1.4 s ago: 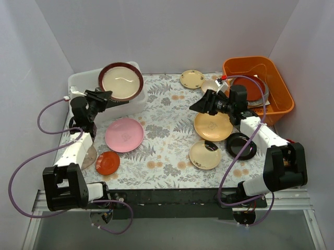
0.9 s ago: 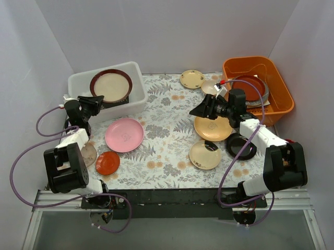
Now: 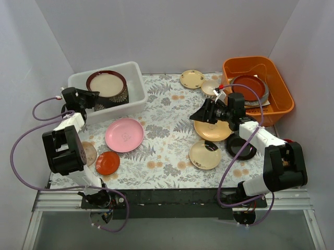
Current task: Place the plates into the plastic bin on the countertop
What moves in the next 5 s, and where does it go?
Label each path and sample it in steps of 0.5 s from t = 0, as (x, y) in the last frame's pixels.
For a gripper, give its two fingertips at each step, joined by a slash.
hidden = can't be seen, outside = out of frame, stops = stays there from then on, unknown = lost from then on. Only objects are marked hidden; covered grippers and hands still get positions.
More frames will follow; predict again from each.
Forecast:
cream plate with dark red rim: (106, 85) (108, 89) (110, 92) (111, 95) stops
robot's left gripper: (98, 94)/(98, 92) (103, 100)/(104, 98) (102, 101)/(103, 98) (101, 104)/(103, 97) (98, 106)/(102, 97) (95, 99)/(100, 88) (99, 90)/(104, 79) (128, 76)/(136, 67) (165, 99)/(175, 94) (179, 124)/(191, 119) (182, 136)/(194, 131)
robot's right gripper: (190, 117)/(197, 118) (190, 119)/(197, 121) (190, 119)/(197, 121) (190, 121)/(196, 122) (190, 122)/(196, 123) (190, 122)/(196, 123) (191, 123)/(197, 124) (191, 122)/(198, 123) (193, 116)/(201, 116) (195, 114)/(203, 113) (199, 113)/(207, 112)

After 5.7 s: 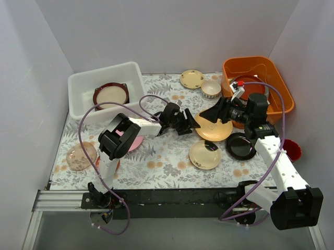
yellow plate: (213, 126) (213, 126) (213, 125) (213, 124) (206, 123) (200, 115) (183, 93) (160, 79) (129, 80) (111, 85) (107, 88)
robot's left gripper: (192, 132)/(200, 127) (195, 130)/(200, 127) (196, 129)/(198, 128) (196, 129)/(197, 128) (189, 127)/(190, 127) (184, 122)/(185, 121) (172, 97)/(173, 97) (143, 85)/(145, 84) (116, 92)/(117, 91) (100, 99)/(100, 98) (95, 102)/(96, 101)

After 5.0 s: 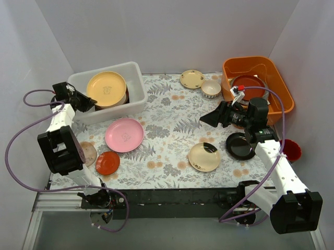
yellow plate: (106, 89) (108, 92) (107, 93) (107, 95) stops
robot's left gripper: (95, 103)/(96, 101) (97, 106)/(97, 104) (97, 106)/(97, 105) (96, 106)/(97, 104) (95, 109)/(100, 99) (89, 99)/(96, 87) (85, 84)/(92, 70) (90, 84)/(98, 71) (93, 85)/(101, 75) (97, 91)/(104, 81) (100, 95)/(107, 85)
robot's right gripper: (200, 117)/(208, 116) (200, 119)/(208, 118) (199, 119)/(207, 119) (199, 119)/(207, 119) (199, 119)/(207, 118) (199, 119)/(206, 118) (191, 123)/(198, 122) (160, 133)/(169, 130) (146, 140)/(154, 139) (141, 135)/(149, 136) (138, 134)/(146, 135)

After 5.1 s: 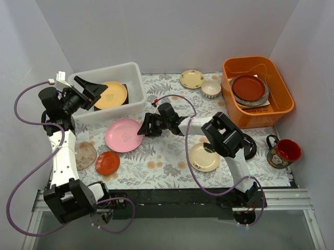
pink plate: (124, 135) (124, 135) (126, 137) (136, 131) (143, 126) (144, 123) (144, 121) (145, 120) (145, 119) (142, 104) (128, 89)
robot's left gripper: (100, 95)/(107, 86) (101, 96)/(107, 86) (103, 101)/(109, 91) (108, 107)/(115, 98) (120, 120)/(130, 112) (126, 127)/(134, 120) (132, 126)/(134, 125) (132, 126)/(134, 124) (133, 126)/(134, 125) (130, 108)/(131, 107) (113, 98)/(114, 96)
robot's right gripper: (138, 133)/(145, 135) (141, 134)/(143, 135) (143, 136)/(143, 136) (159, 134)/(159, 134) (161, 124)/(161, 124) (162, 121)/(163, 121) (163, 119)/(163, 119) (161, 116)/(166, 116) (162, 113)/(171, 113) (168, 114)/(177, 114) (173, 114)/(182, 115)

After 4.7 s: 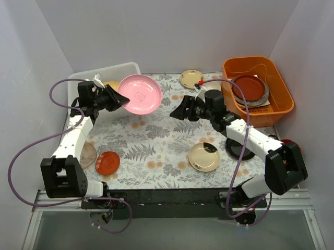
pink plate: (140, 94) (122, 86) (112, 85) (108, 88) (107, 94) stops
robot's left gripper: (127, 101)/(129, 99) (111, 96)/(112, 93) (104, 95)/(105, 93) (99, 99)/(100, 97) (99, 103)/(100, 101) (97, 104)/(100, 98) (93, 97)/(97, 88) (94, 104)/(99, 94) (83, 95)/(92, 85) (85, 84)/(95, 75) (127, 98)/(136, 92)
robot's right gripper: (170, 114)/(180, 115) (174, 115)/(182, 116) (174, 115)/(182, 116) (174, 116)/(182, 117) (174, 116)/(181, 117) (174, 117)/(181, 117) (174, 118)/(181, 117) (174, 117)/(182, 117) (174, 117)/(182, 117) (176, 118)/(184, 117) (181, 126)/(190, 126)

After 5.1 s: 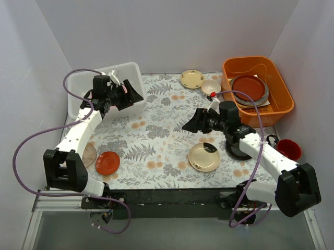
cream plate with black patch: (204, 157) (204, 157) (204, 157) (204, 157) (206, 157) (209, 160) (202, 154) (191, 140) (177, 120) (153, 94) (129, 84)
robot's left gripper: (133, 103)/(143, 98) (165, 127)/(174, 124) (179, 149)/(188, 148) (185, 158)/(194, 157) (192, 160)/(196, 160) (194, 161)/(195, 161) (190, 157)/(191, 157) (177, 143)/(178, 142) (163, 128)/(164, 128) (143, 104)/(144, 103) (120, 91)/(121, 90)
robot's right gripper: (183, 127)/(191, 127) (191, 125)/(201, 126) (194, 124)/(204, 126) (196, 124)/(205, 126) (197, 123)/(206, 125) (197, 125)/(206, 127) stops

